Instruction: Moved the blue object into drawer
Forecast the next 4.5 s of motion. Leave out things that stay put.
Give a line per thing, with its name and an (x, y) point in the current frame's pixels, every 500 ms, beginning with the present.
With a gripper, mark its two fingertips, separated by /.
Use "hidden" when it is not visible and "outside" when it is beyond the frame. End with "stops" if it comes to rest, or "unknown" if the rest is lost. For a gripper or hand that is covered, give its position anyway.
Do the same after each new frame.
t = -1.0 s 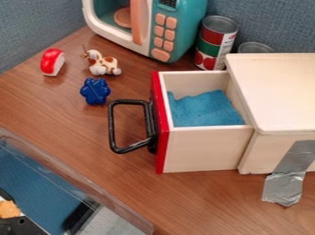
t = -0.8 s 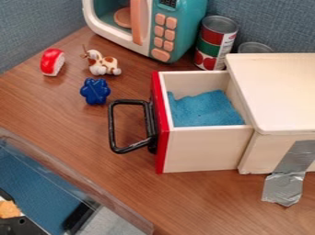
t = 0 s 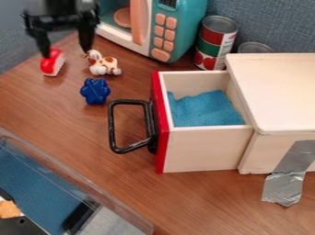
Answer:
blue flower-shaped toy: (95, 91) (95, 91) (95, 91) (90, 94) (85, 95) (84, 74) (115, 49) (174, 84) (190, 79) (189, 67)
black robot gripper: (47, 58)/(86, 52) (69, 77)/(104, 70) (78, 85)/(110, 76) (74, 99)/(105, 89) (73, 104)/(99, 96) (71, 84)/(100, 76) (99, 61)/(134, 52) (156, 90)/(195, 92) (171, 86)/(210, 85) (172, 74)/(213, 65)

